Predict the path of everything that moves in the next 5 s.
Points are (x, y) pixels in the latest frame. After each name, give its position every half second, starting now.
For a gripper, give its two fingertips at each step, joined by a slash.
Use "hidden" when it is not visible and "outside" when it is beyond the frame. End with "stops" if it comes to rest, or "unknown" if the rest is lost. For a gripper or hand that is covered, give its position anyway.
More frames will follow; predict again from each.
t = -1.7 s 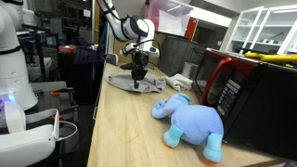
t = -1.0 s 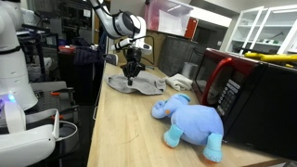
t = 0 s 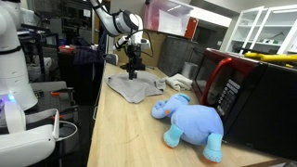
gray towel: (136, 86) (136, 86) (136, 86) (136, 86) (136, 86) (136, 86) (136, 86) (138, 86) (141, 87) (147, 88) (155, 90)
crumpled white cloth: (179, 83) (179, 83) (179, 83) (179, 83) (179, 83) (179, 83) (179, 83) (181, 83) (184, 84) stops
gripper: (135, 78)/(131, 79) (145, 73)/(138, 74) (144, 73)/(137, 73) (143, 77)/(138, 76) (148, 80)/(146, 77) (152, 82)/(151, 79) (160, 83)/(160, 79) (167, 86)/(167, 82) (175, 87)/(172, 83) (184, 86)/(175, 84) (194, 79)/(181, 78)

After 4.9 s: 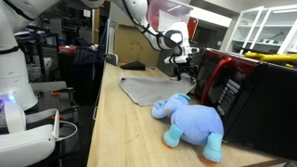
gray towel: (155, 90) (155, 90) (155, 90) (155, 90) (155, 90) (155, 90) (155, 90) (155, 90) (153, 90) (148, 89) (144, 88)
gripper: (193, 82)/(180, 81) (192, 75)/(179, 73) (181, 73)/(171, 71) (164, 76)/(158, 74) (149, 80)/(147, 79) (136, 81)/(136, 81) (129, 80)/(129, 80) (127, 81)/(127, 81) (124, 81)/(124, 81) (117, 79)/(117, 79) (112, 78)/(112, 78)

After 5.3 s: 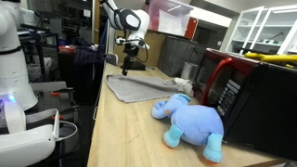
gray towel: (141, 88) (141, 88) (141, 91) (140, 95) stops
gripper: (125, 75)/(124, 74) (145, 87)/(142, 84) (144, 100)/(143, 100) (148, 105)/(145, 105) (156, 89)/(146, 87) (144, 79)/(134, 75) (139, 80)/(129, 75) (120, 78)/(109, 71) (110, 74)/(98, 68) (112, 74)/(100, 69) (117, 78)/(105, 75)

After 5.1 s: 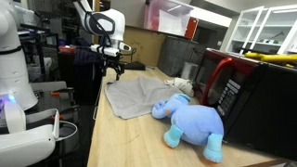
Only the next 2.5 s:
gray towel: (139, 96) (139, 96) (136, 94) (134, 92) stops
gripper: (118, 79)/(105, 76) (113, 83)/(107, 81) (106, 78)/(105, 77) (101, 70)/(100, 69) (105, 63)/(97, 59) (114, 59)/(104, 52)

